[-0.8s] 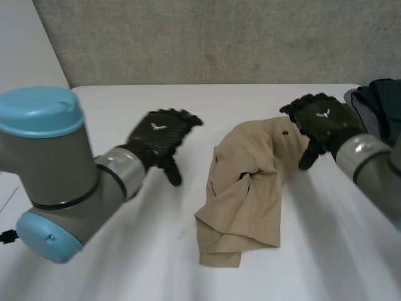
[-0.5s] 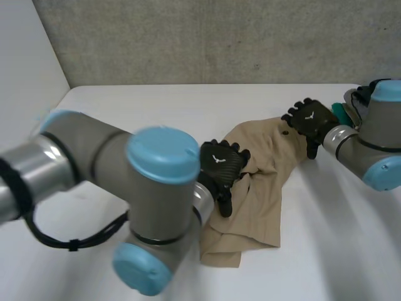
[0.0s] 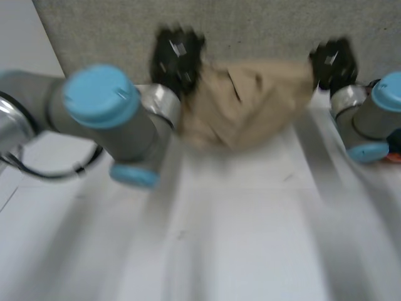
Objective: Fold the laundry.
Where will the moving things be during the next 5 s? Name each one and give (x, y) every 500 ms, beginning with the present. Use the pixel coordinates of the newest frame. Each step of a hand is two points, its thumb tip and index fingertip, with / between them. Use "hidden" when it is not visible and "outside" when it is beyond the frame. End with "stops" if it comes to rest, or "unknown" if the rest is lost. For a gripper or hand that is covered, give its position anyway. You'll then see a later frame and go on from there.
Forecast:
tan shorts: (243, 102) (219, 169) (229, 173) (229, 171) (190, 174) (213, 87) (218, 129) (222, 150) (221, 162) (202, 70) (195, 87)
left robot hand: (192, 88)/(202, 64) (154, 174)/(168, 154) (153, 153)/(170, 117) (165, 162)/(185, 123) (191, 149)/(218, 102) (128, 8)/(141, 3) (147, 136)/(155, 115) (148, 197)/(154, 175) (133, 167)/(137, 154) outside (130, 170)/(135, 156)
right robot hand: (320, 87)/(312, 69) (298, 181)/(282, 159) (310, 173)/(293, 134) (306, 176)/(296, 152) (231, 149)/(216, 134) (301, 51)/(288, 28) (293, 143)/(280, 120) (295, 181)/(282, 159) (305, 159)/(288, 137) outside (261, 164)/(246, 142)

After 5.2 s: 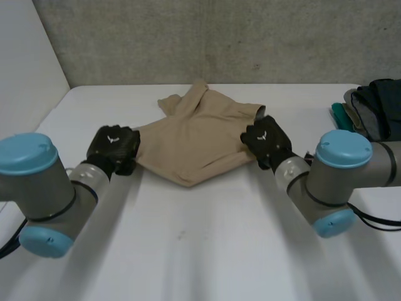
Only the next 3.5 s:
tan shorts: (197, 135) (206, 140) (206, 145) (205, 160) (204, 178) (202, 196) (200, 202) (196, 197)
left robot hand: (130, 170)/(135, 156) (131, 158)/(133, 145) (132, 169)/(135, 156) (132, 194)/(138, 181) (144, 180)/(153, 164) (155, 165)/(168, 146) (149, 160)/(162, 142) (131, 163)/(140, 147)
right robot hand: (261, 164)/(246, 142) (272, 184)/(258, 152) (268, 185)/(255, 160) (283, 195)/(267, 175) (285, 211)/(268, 191) (288, 227)/(269, 206) (286, 234)/(267, 213) (282, 234)/(263, 212)

